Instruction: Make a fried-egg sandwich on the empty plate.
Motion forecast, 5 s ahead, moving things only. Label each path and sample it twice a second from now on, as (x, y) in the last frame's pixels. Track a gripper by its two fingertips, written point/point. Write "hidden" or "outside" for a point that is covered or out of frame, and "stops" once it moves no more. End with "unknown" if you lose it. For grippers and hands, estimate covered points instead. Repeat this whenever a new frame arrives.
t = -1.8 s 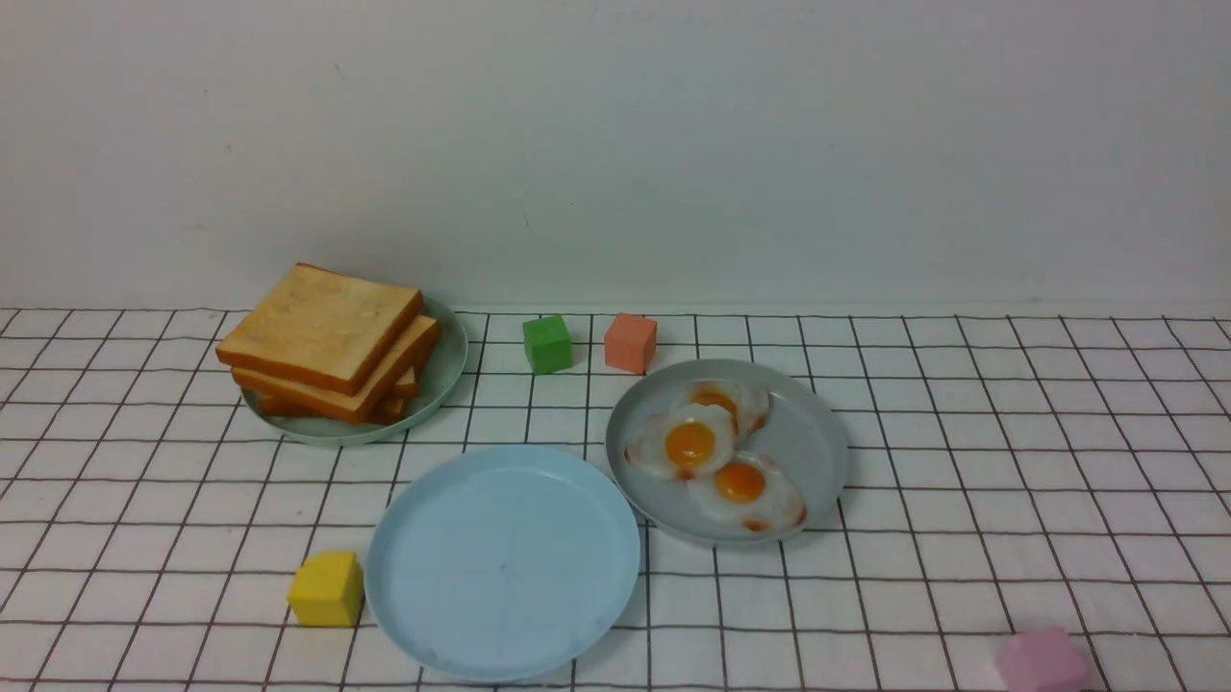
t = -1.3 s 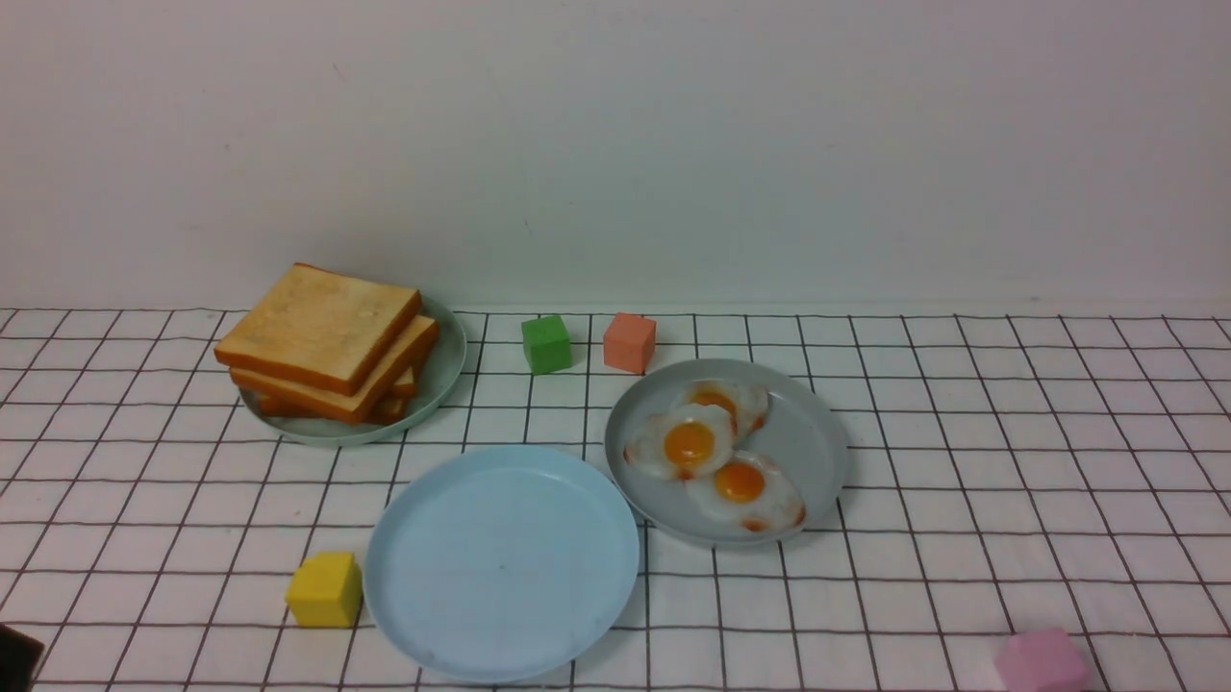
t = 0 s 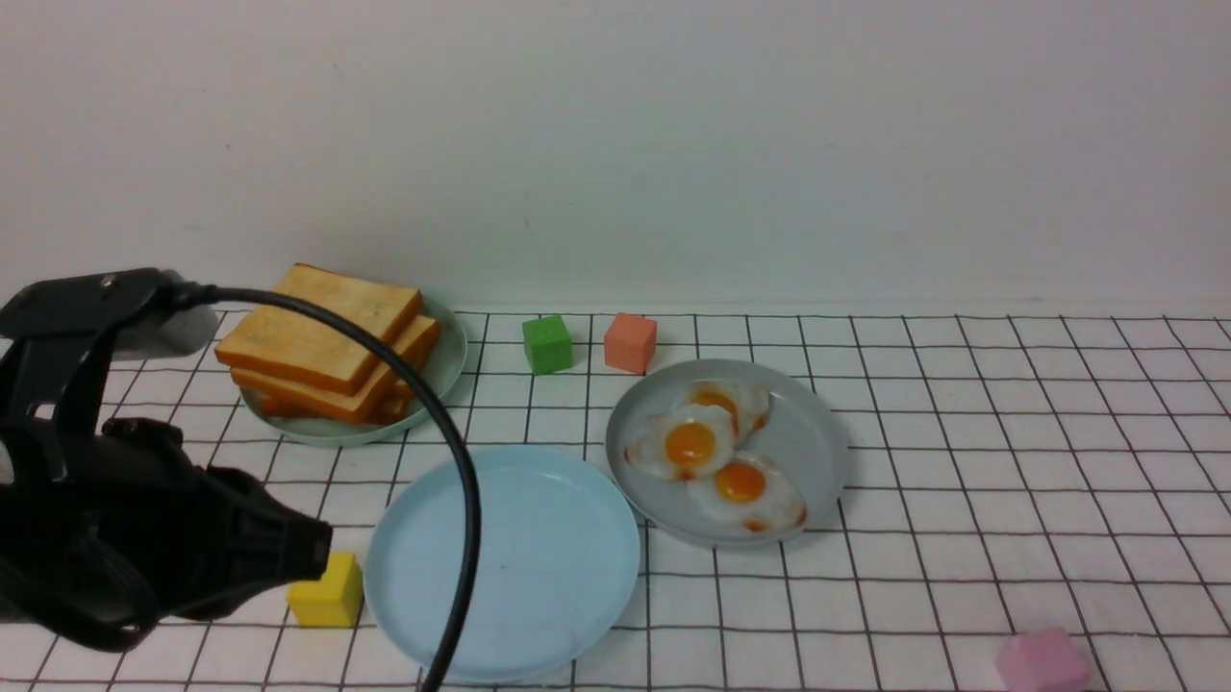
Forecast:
toast slice: (321, 329) (321, 329) (321, 329) (321, 329) (319, 329) (370, 389) (458, 490) (489, 530) (492, 539) stops
robot's left gripper: (311, 549)/(311, 549) (350, 408)/(350, 408) (360, 332)/(366, 333) (332, 325)/(386, 339) (331, 344)/(378, 360) (332, 300)/(335, 301) (507, 522)/(509, 524) (515, 538)/(544, 562) (483, 387)/(510, 398) (273, 552)/(273, 552) (255, 533)/(256, 533)
robot's right gripper: outside outside outside outside outside outside outside outside (1067, 471)/(1083, 465) (771, 423)/(789, 420) (713, 430)/(761, 446)

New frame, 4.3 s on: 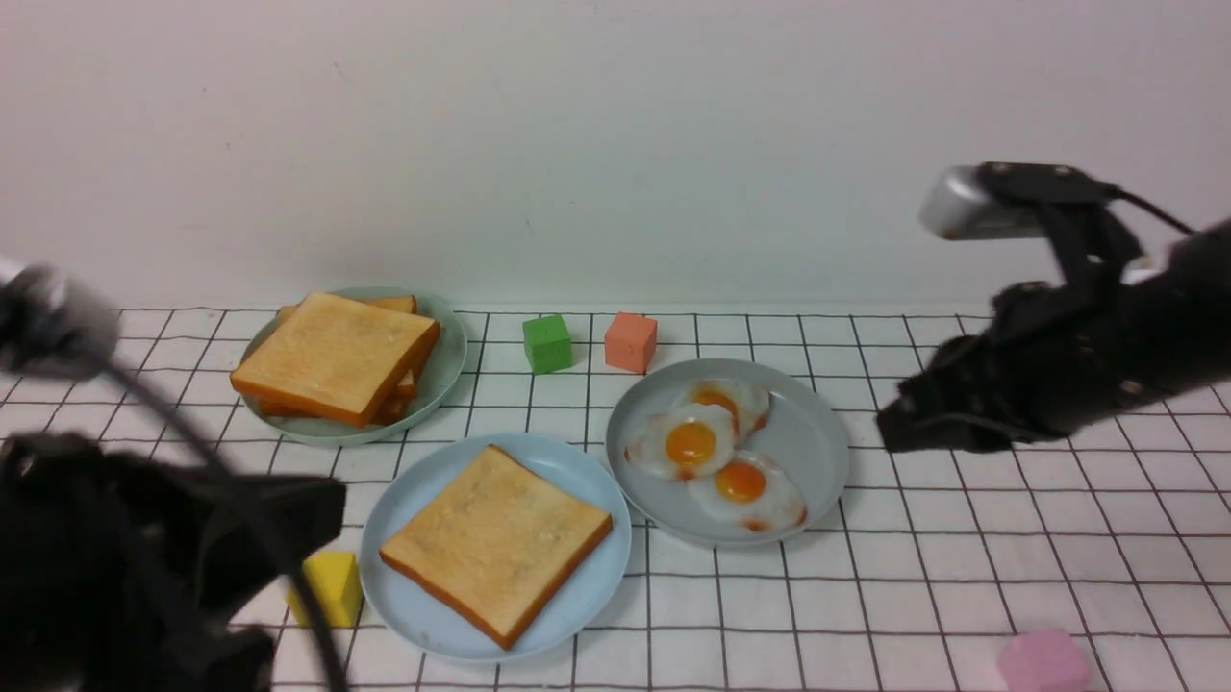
fried egg: (681, 444) (681, 444) (681, 444) (682, 443) (685, 440) (688, 437) (559, 496) (489, 519) (487, 529) stops
robot's left gripper: (333, 498)/(334, 498) (255, 534)/(255, 534) (255, 531)/(255, 531) (253, 516)/(253, 516) (252, 513)/(253, 513) (251, 513)/(253, 514) (251, 511)/(254, 513) (249, 511)/(252, 513) (266, 574)/(272, 577) (401, 569)/(407, 571) (353, 365)/(353, 365)
robot's right gripper: (881, 436)/(897, 432) (721, 403)/(762, 411) (705, 435)/(752, 453) (693, 433)/(738, 454) (684, 427)/(724, 445) (707, 430)/(719, 435) (632, 440)/(643, 443) (504, 504)/(515, 508) (599, 477)/(646, 490) (992, 392)/(995, 391) outside

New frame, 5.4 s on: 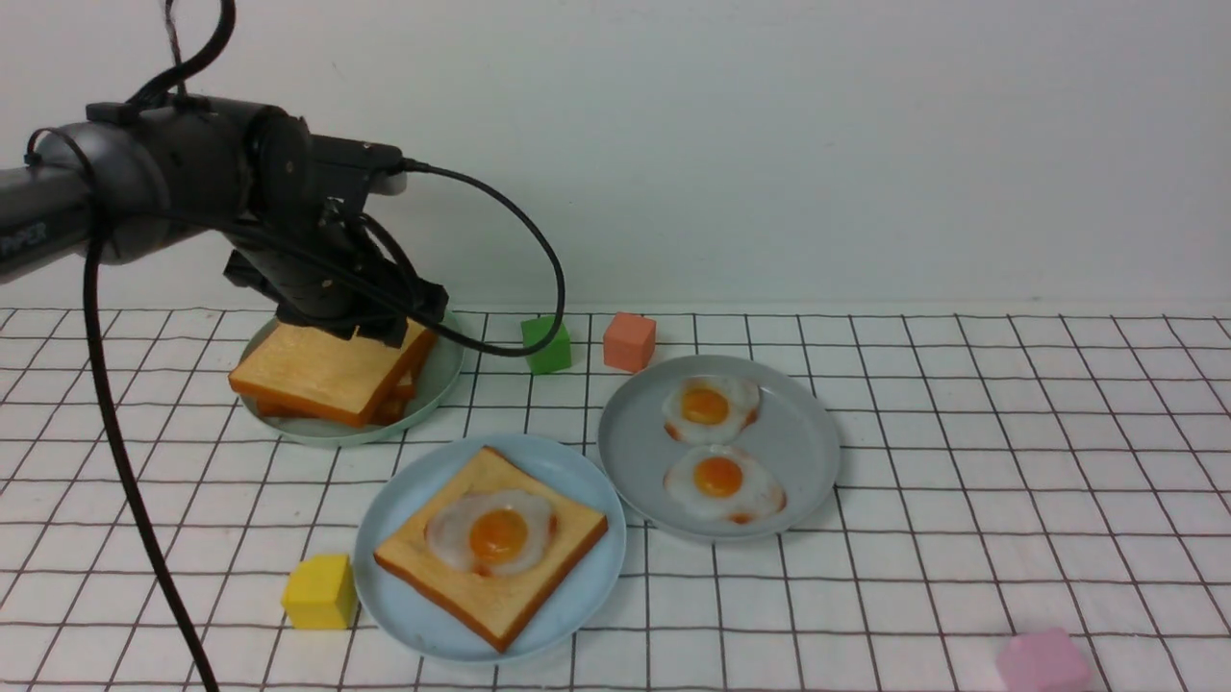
toast slice: (335, 358) (331, 358) (384, 423) (434, 486) (450, 518) (468, 532) stops
robot's left gripper: (355, 330)/(396, 337) (366, 356)/(412, 372) (368, 335)/(375, 337) (520, 474)/(528, 479) (527, 508)/(533, 512) (526, 513)/(567, 540) (468, 321)/(468, 321) (172, 578)/(172, 578) outside outside outside

